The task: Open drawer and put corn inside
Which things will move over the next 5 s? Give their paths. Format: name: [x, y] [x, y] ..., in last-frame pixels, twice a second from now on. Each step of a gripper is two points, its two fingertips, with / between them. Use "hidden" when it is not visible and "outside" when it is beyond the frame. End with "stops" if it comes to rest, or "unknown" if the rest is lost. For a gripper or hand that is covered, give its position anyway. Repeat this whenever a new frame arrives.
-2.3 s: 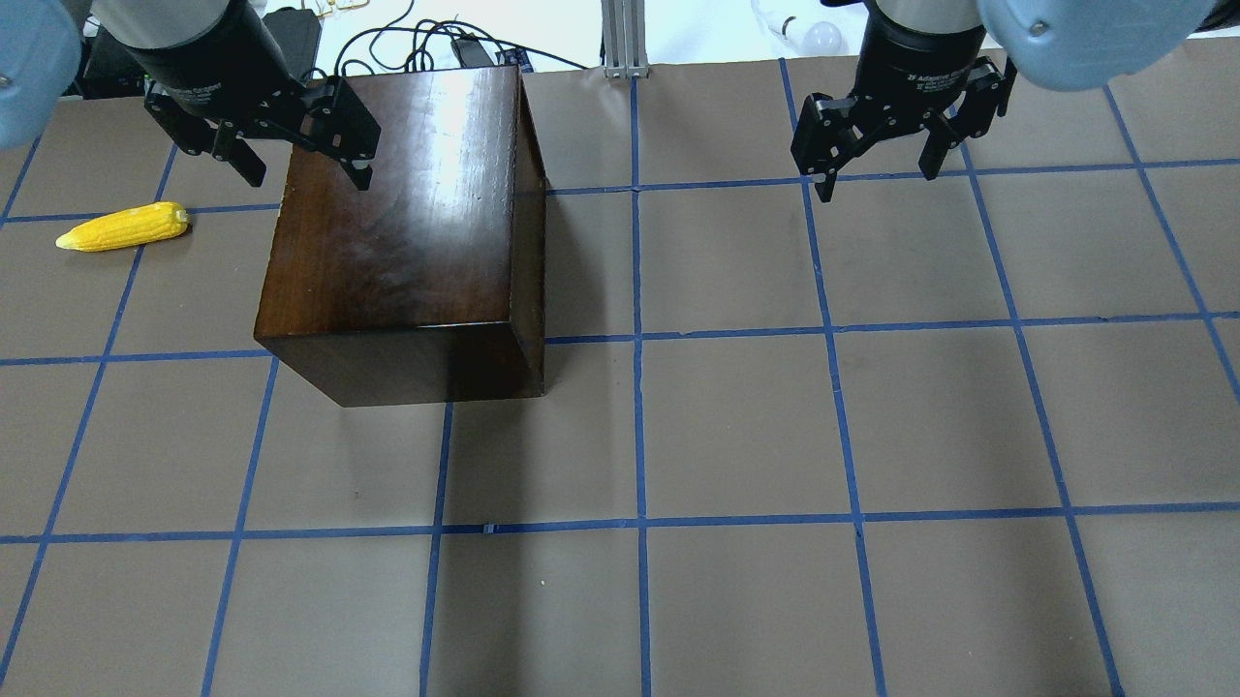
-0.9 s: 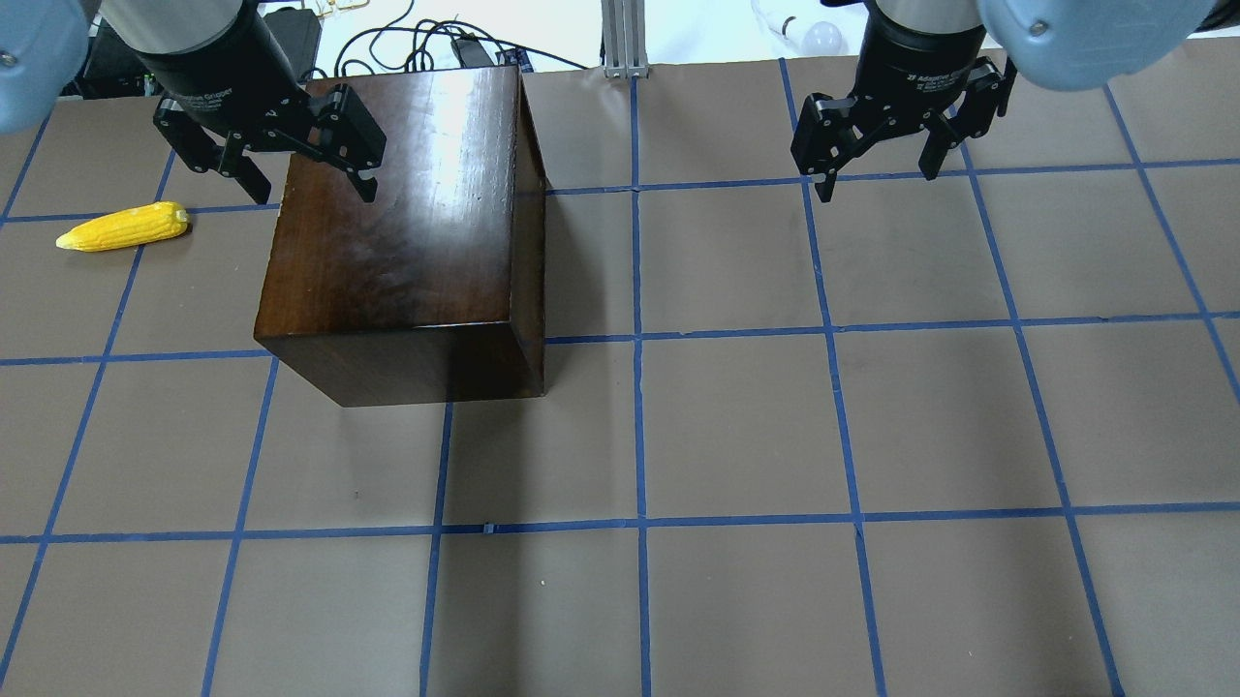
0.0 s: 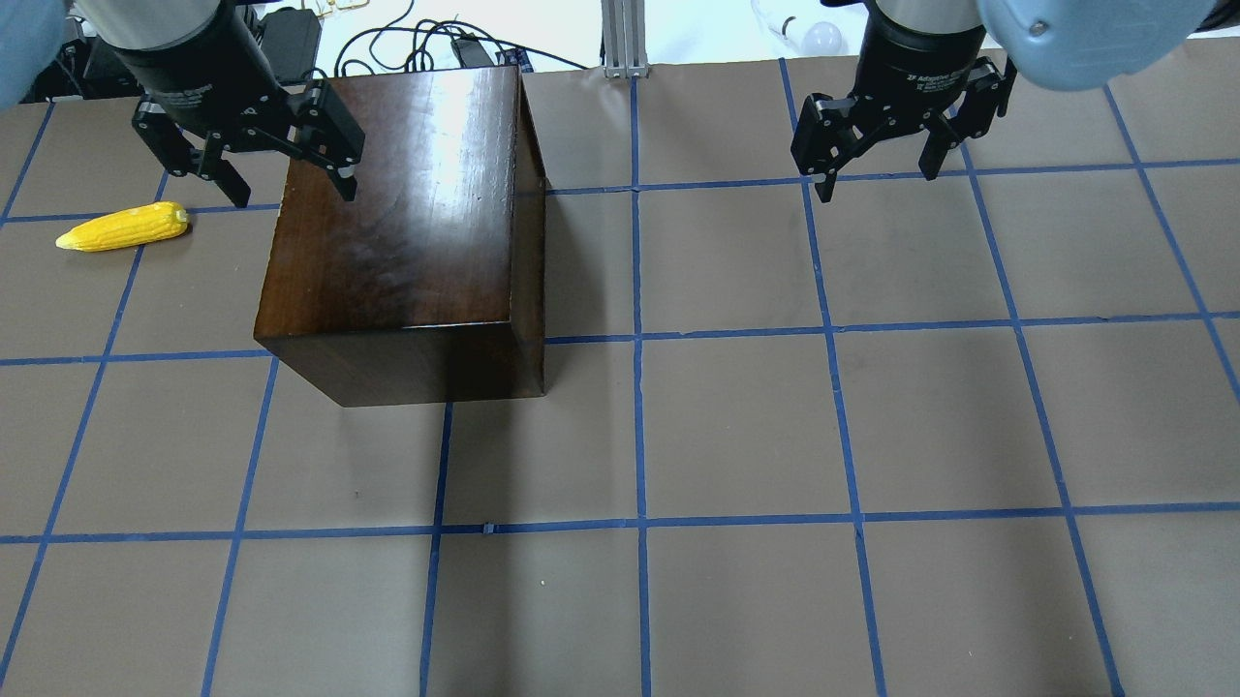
robot's left gripper: [236, 197]/[332, 189] [172, 194]/[257, 181] [151, 215]/[219, 200] [188, 227]/[244, 213] [219, 232]/[269, 216] [229, 236]/[279, 220] [240, 238]/[288, 220] [248, 246]/[295, 228] stops

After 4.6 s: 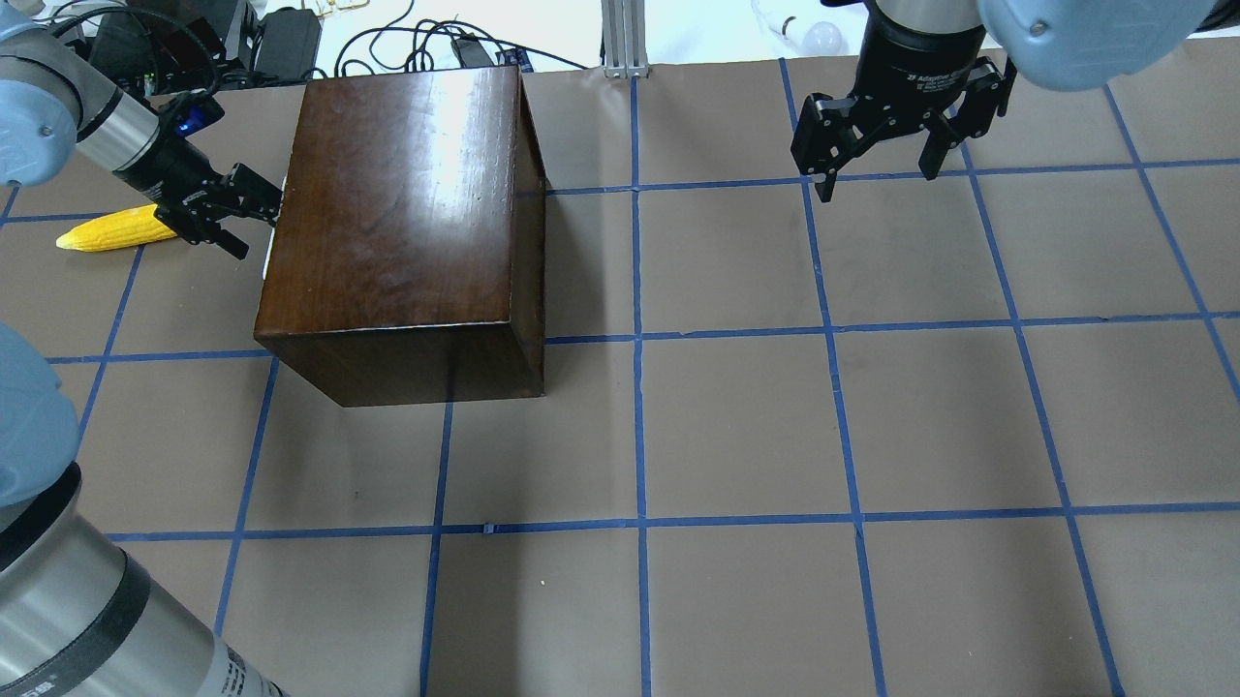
wooden drawer with dark front: [378, 236] [374, 236] [366, 236] [353, 237] [341, 238] [325, 238] [307, 239] [293, 241] [282, 242] stops
robot's left gripper: [250, 254]/[297, 236] [244, 251]/[292, 234] [233, 252]/[282, 236] [218, 251]/[270, 239] [200, 250]/[253, 237] [187, 252]/[240, 238] [169, 257]/[221, 241] [150, 261]/[203, 244] [136, 264]/[190, 248] [128, 264]/[182, 248] [117, 256]/[173, 240]

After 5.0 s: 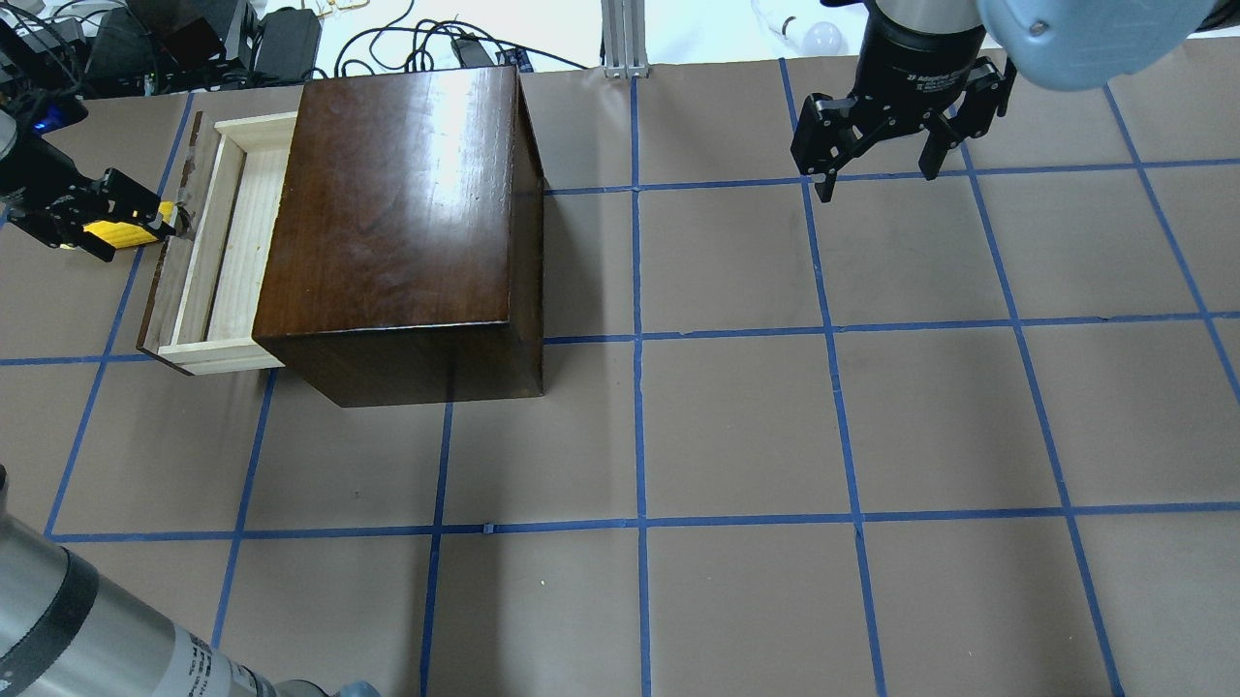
yellow corn cob: [126, 227] [126, 227] [126, 227] [126, 227] [126, 227] [126, 227] [126, 227] [125, 227] [121, 228] [90, 199] [51, 163]
robot's left gripper: [117, 256]/[173, 240] [61, 219]/[123, 214] [23, 186]/[77, 206] [39, 171]/[68, 212] [85, 178]/[86, 229] [112, 189]/[106, 240] [130, 204]/[122, 253] [136, 214]/[129, 255] [134, 223]/[130, 244] [107, 195]/[105, 217] [58, 160]/[62, 175]

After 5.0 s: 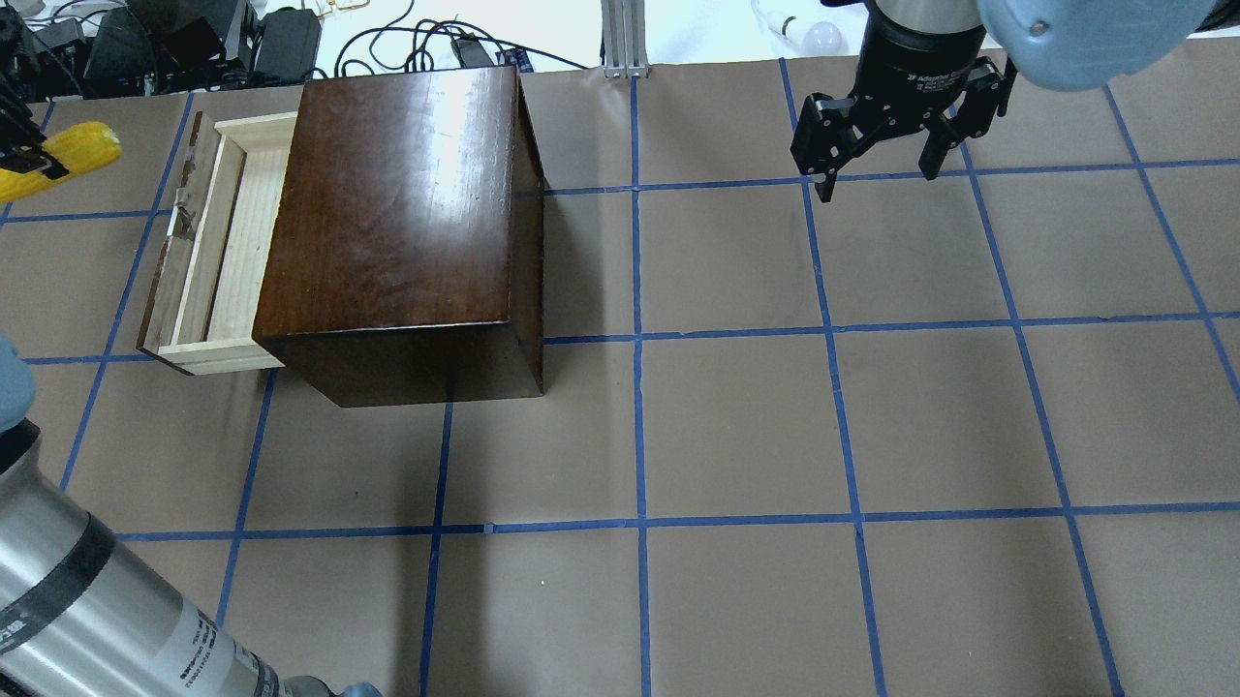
yellow corn cob: [50, 163] [67, 152] [88, 146] [158, 181] [183, 204] [200, 215] [217, 226] [238, 241] stops
robot's left gripper: [57, 160]/[61, 175] [44, 130]/[58, 140] [89, 136]/[111, 137] [154, 175]/[177, 170] [185, 203]/[206, 198] [203, 213]/[223, 210] [218, 220]/[237, 218] [215, 220]/[250, 215] [183, 207]/[247, 198] [191, 179]/[265, 171] [258, 165]/[347, 159]

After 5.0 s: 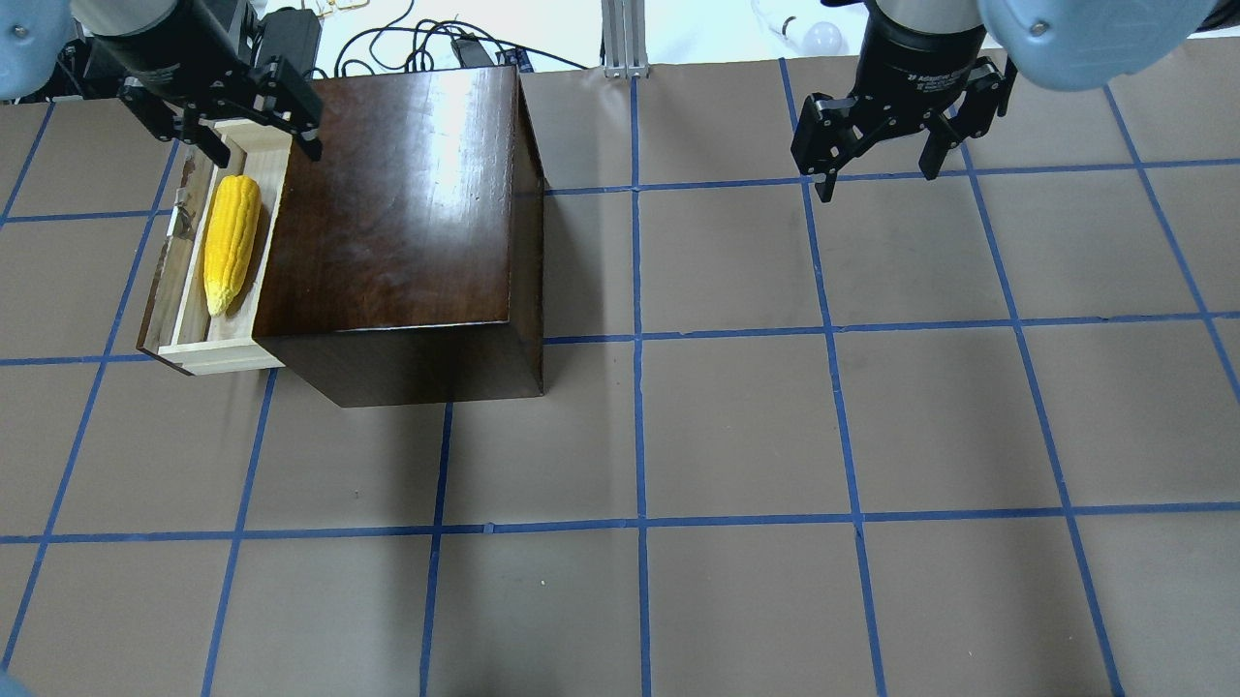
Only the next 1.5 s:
robot's left gripper: [259, 165]/[347, 160] [277, 197]/[372, 198] [272, 216]/[369, 217] [263, 219]/[361, 220]

